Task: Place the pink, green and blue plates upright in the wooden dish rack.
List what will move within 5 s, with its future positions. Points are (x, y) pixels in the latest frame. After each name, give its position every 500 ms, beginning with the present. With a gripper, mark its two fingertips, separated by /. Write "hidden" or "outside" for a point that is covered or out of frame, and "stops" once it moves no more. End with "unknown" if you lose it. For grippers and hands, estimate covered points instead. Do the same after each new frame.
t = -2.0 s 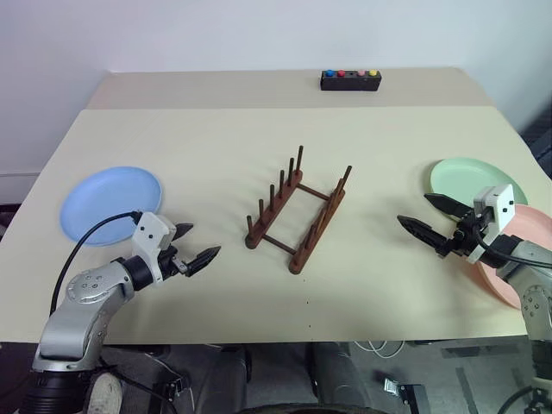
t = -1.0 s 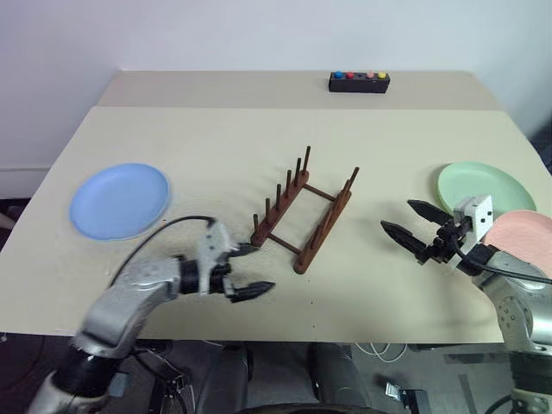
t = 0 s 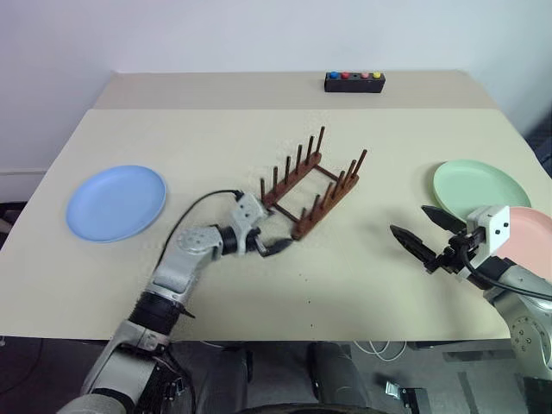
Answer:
wooden dish rack: (312, 187) (315, 184) (319, 179) (329, 184) (354, 201) (358, 202) (358, 202) (357, 200) (354, 192) (351, 185) (349, 179)
left gripper: (275, 212)/(293, 241) (281, 216)/(298, 245) (297, 211)/(316, 237) (299, 219)/(305, 229) (307, 225)/(311, 239) (308, 219)/(312, 237) (297, 216)/(303, 243) (291, 245)/(293, 248) (300, 230)/(302, 233) (308, 215)/(310, 217) (302, 209)/(305, 212)
right gripper: (390, 226)/(421, 206) (389, 227)/(419, 207) (375, 260)/(400, 234) (371, 261)/(396, 235) (370, 265)/(395, 239) (368, 266)/(394, 240) (373, 261)/(394, 240) (390, 245)/(393, 242) (388, 232)/(391, 229) (386, 220)/(390, 216) (382, 216)/(386, 213)

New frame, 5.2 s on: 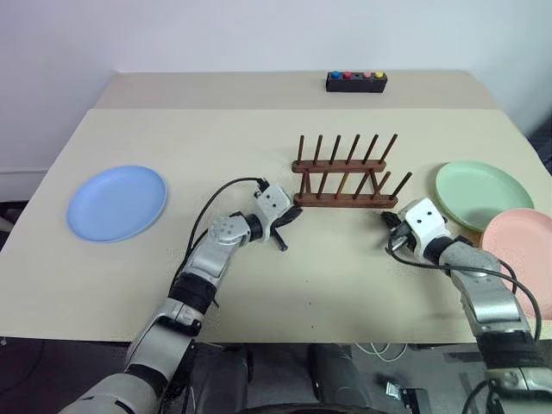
pink plate: (532, 264) (532, 264) (532, 264) (528, 259) (527, 224) (521, 154) (459, 121) (409, 100) (409, 105) (410, 116) (408, 119)
left gripper: (300, 207)/(303, 210) (301, 244)/(304, 247) (319, 254)/(320, 257) (324, 254)/(326, 258) (330, 250)/(332, 253) (335, 243)/(337, 245) (317, 232)/(319, 235) (301, 223)/(304, 226) (298, 225)/(300, 227) stops
right gripper: (380, 215)/(384, 211) (432, 232)/(459, 216) (462, 259)/(501, 243) (468, 274)/(489, 265) (486, 253)/(492, 248) (485, 198)/(492, 193) (443, 160)/(454, 155) (411, 131)/(423, 126) (414, 131)/(426, 126) (411, 137)/(423, 132) (411, 137)/(423, 132)

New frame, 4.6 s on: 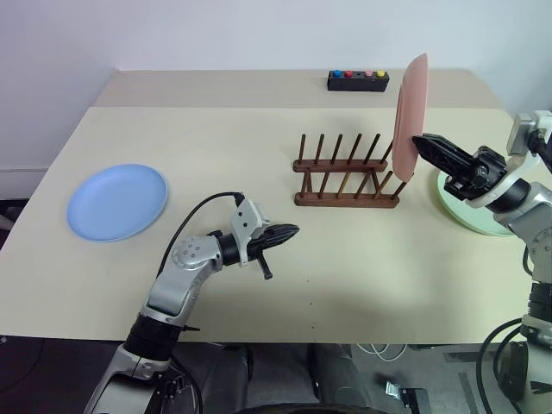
pink plate: (410, 118) (407, 119) (405, 118) (405, 118) (406, 118) (409, 138) (405, 146) stops
green plate: (486, 198) (486, 198) (486, 198) (486, 198) (486, 198) (486, 198) (486, 198) (486, 198) (495, 178) (519, 84) (506, 14)
left gripper: (298, 226)/(300, 229) (299, 227)/(301, 230) (298, 228)/(300, 230) (297, 229)/(299, 231) (297, 229)/(298, 232) (297, 230)/(299, 233) (303, 230)/(305, 233) (307, 231)/(309, 234) stops
right gripper: (411, 138)/(423, 134) (412, 136)/(423, 132) (413, 132)/(424, 128) (418, 126)/(428, 123) (423, 121)/(432, 119) (453, 110)/(474, 102) (453, 157)/(483, 139) (443, 212)/(470, 191) (458, 199)/(467, 192) (486, 111)/(503, 105) (481, 44)/(508, 38)

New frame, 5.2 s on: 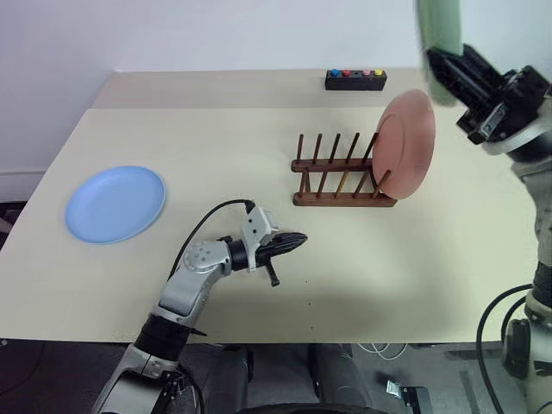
green plate: (440, 26) (378, 91) (369, 124) (363, 144) (363, 144) (363, 144) (363, 144) (363, 144) (362, 144) (358, 142) (358, 142)
blue plate: (116, 204) (116, 204) (116, 204) (116, 204) (116, 204) (116, 204) (116, 204) (113, 202) (135, 177) (213, 86) (273, 96)
left gripper: (306, 235)/(308, 238) (298, 234)/(300, 236) (297, 234)/(298, 236) (297, 234)/(298, 236) (298, 234)/(299, 236) (241, 179)/(258, 191) (145, 200)/(155, 211) (69, 217)/(72, 224) (85, 183)/(89, 186) (154, 76)/(158, 74) (213, 78)/(217, 77)
right gripper: (426, 50)/(461, 44) (386, 87)/(404, 90) (374, 110)/(391, 113) (370, 112)/(387, 114) (378, 99)/(403, 89) (282, 185)/(297, 142) (275, 199)/(288, 161) (271, 210)/(282, 177) (273, 205)/(285, 171) (268, 178)/(281, 137) (262, 179)/(270, 141)

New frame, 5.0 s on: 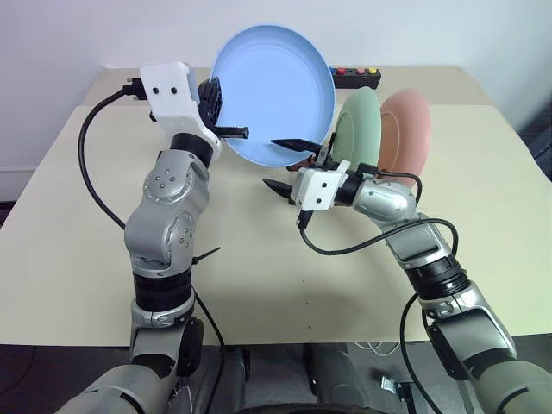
wooden dish rack: (348, 177) (348, 177) (348, 177) (348, 177) (348, 177) (348, 177) (348, 177) (350, 177) (361, 180) (350, 176) (350, 176)
pink plate: (401, 143) (401, 143) (406, 145) (407, 146) (407, 146) (407, 146) (407, 146) (410, 147) (427, 150) (434, 149) (430, 152)
green plate: (358, 142) (358, 142) (362, 144) (363, 144) (363, 144) (363, 144) (363, 144) (366, 145) (381, 147) (371, 143) (368, 143)
blue plate: (273, 96) (276, 97) (289, 36) (298, 61) (310, 91) (319, 129) (320, 137) (324, 143) (337, 144) (327, 142) (324, 142)
left gripper: (213, 78)/(217, 77) (218, 77)/(223, 75) (92, 90)/(123, 79) (126, 132)/(163, 129) (164, 149)/(198, 149) (194, 164)/(226, 166) (196, 164)/(228, 166) (197, 164)/(229, 166) (196, 164)/(228, 167) (202, 168)/(233, 171) (207, 167)/(238, 170)
right gripper: (262, 179)/(270, 141) (267, 168)/(266, 160) (270, 83)/(287, 78) (290, 64)/(311, 65) (304, 80)/(321, 82) (314, 90)/(327, 92) (312, 85)/(337, 78) (321, 92)/(354, 71) (389, 140)/(424, 119) (439, 165)/(477, 142) (432, 160)/(470, 134)

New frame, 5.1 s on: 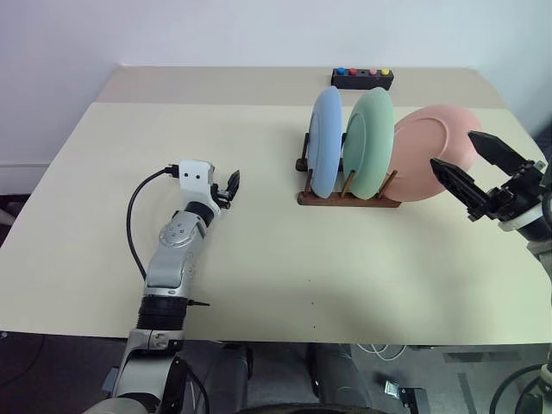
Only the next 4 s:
wooden dish rack: (350, 176) (350, 176) (349, 177) (347, 181) (347, 182) (343, 183) (341, 186) stops
pink plate: (429, 153) (429, 153) (427, 154) (420, 159) (422, 162) (411, 164) (403, 169) (404, 170) (398, 169)
green plate: (367, 143) (367, 143) (366, 144) (363, 150) (362, 151) (357, 153) (356, 157) (358, 159) (353, 158)
blue plate: (323, 142) (323, 142) (322, 143) (318, 144) (318, 144) (313, 145) (313, 147) (315, 147) (310, 148)
left gripper: (208, 166)/(239, 170) (260, 191)/(279, 206) (278, 213)/(295, 234) (277, 213)/(294, 233) (279, 212)/(296, 233) (280, 214)/(298, 234) (280, 215)/(298, 235) (271, 214)/(289, 234) (235, 211)/(253, 229)
right gripper: (430, 159)/(468, 132) (504, 144)/(510, 140) (474, 148)/(478, 143) (453, 151)/(458, 147) (460, 144)/(465, 140) (448, 133)/(453, 129) (442, 133)/(446, 128) (451, 154)/(455, 150) (471, 215)/(475, 211)

